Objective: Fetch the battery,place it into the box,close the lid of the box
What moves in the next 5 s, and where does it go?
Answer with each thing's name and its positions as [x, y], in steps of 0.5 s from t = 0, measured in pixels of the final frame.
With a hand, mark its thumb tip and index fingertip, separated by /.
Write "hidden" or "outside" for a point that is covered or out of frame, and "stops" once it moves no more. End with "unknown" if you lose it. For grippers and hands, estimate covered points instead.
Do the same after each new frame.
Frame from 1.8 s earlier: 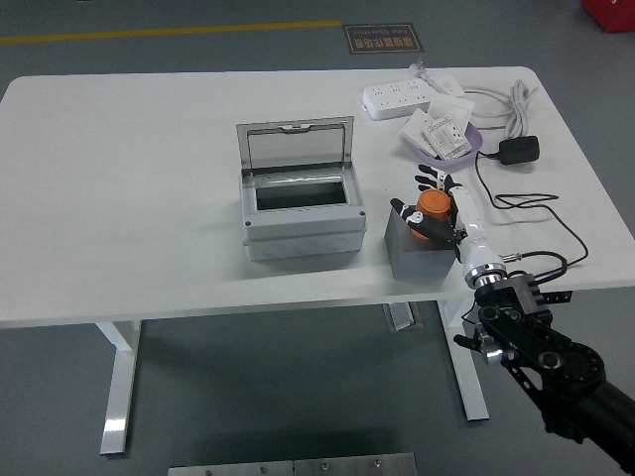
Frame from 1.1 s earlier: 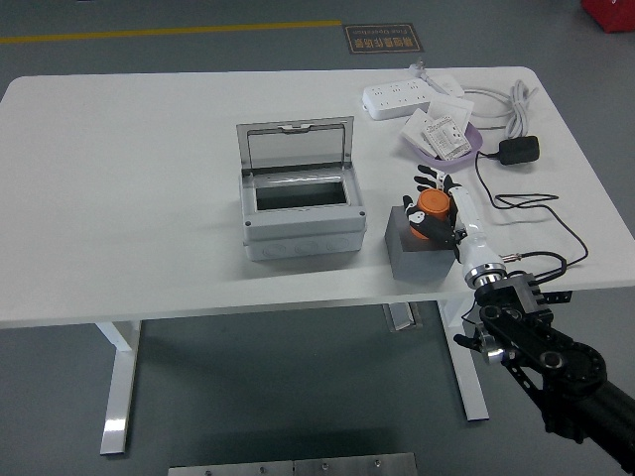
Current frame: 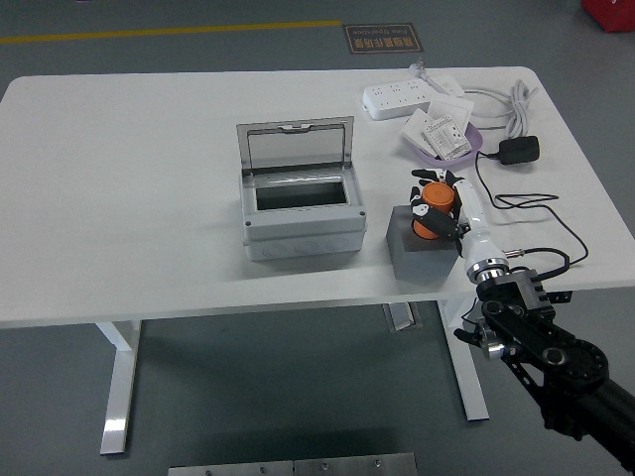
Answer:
orange cylindrical battery: [434, 210] [435, 212] [434, 213] [415, 204] [362, 184] [301, 172] [297, 172] [319, 173] [319, 180] [313, 185] [296, 195]
black and white robot hand: [415, 188]/[413, 173] [415, 188]/[411, 178] [412, 186]/[407, 180] [387, 184]/[379, 177] [330, 183]/[321, 170] [269, 181]/[258, 167] [265, 181]/[255, 169] [288, 180]/[279, 169] [289, 189]/[280, 178] [282, 194]/[272, 166] [245, 194]/[246, 152]
human hand on the left: outside outside outside outside outside [130, 77]/[138, 92] [190, 117]/[189, 136] [250, 162]/[240, 180] [252, 165]/[243, 184] stops
human hand on the right: outside outside outside outside outside [294, 20]/[301, 31] [317, 79]/[330, 96] [345, 141]/[362, 162] [346, 149]/[361, 167] stops

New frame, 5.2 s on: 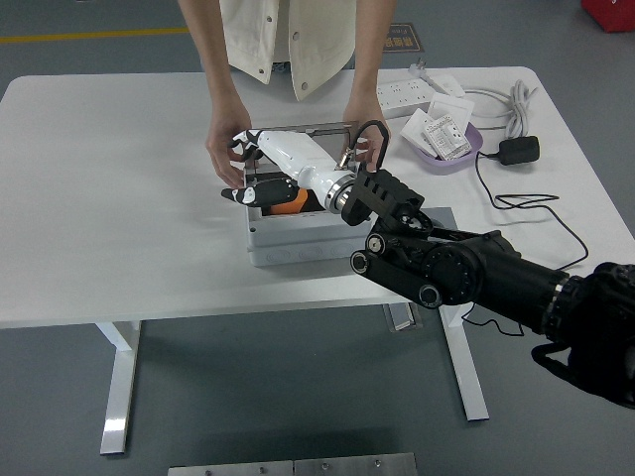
orange cylindrical battery: [287, 200] [278, 201] [278, 201] [324, 207] stops
transparent hinged box lid: [300, 151] [300, 151] [300, 151] [300, 151] [300, 151] [300, 151] [300, 155] [301, 163] [302, 172] [306, 193] [306, 193]
black and white robot hand: [222, 192]/[230, 146] [212, 147]/[223, 96] [221, 134]/[233, 85] [231, 134]/[246, 87] [260, 144]/[275, 105] [266, 149]/[283, 113] [262, 169]/[279, 128] [267, 188]/[279, 147] [264, 207]/[278, 161] [275, 231]/[283, 188] [303, 192]/[311, 150]
human hand on the left: [252, 166]/[244, 184] [251, 167]/[243, 185] [252, 167]/[243, 185] [252, 167]/[243, 185] [252, 167]/[243, 185] [252, 167]/[243, 185] [252, 165]/[243, 185] [253, 164]/[243, 185] [253, 164]/[243, 185] [254, 165]/[243, 185] [190, 114]/[188, 133]
human hand on the right: [345, 153]/[362, 170] [343, 155]/[362, 171] [281, 189]/[319, 252] [383, 134]/[397, 163] [340, 163]/[361, 179] [340, 163]/[361, 179] [341, 160]/[362, 177] [341, 158]/[362, 175] [341, 158]/[363, 174] [342, 159]/[366, 173] [291, 132]/[314, 142]

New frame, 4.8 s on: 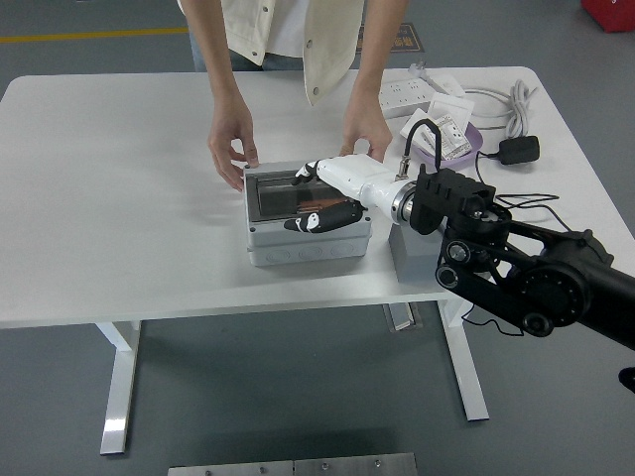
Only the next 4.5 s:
black and white robot hand: [284, 225]/[293, 182] [333, 143]/[338, 101] [463, 124]/[435, 76] [514, 135]/[470, 101] [525, 147]/[477, 121] [525, 145]/[477, 119] [521, 148]/[474, 122] [522, 150]/[474, 125] [522, 153]/[474, 128] [530, 150]/[485, 123]
human hand on the left: [254, 165]/[243, 184] [95, 37]/[104, 55] outside outside outside outside outside outside outside outside
human hand on the right: [342, 159]/[370, 172] [215, 91]/[229, 99] outside outside outside outside outside outside outside outside

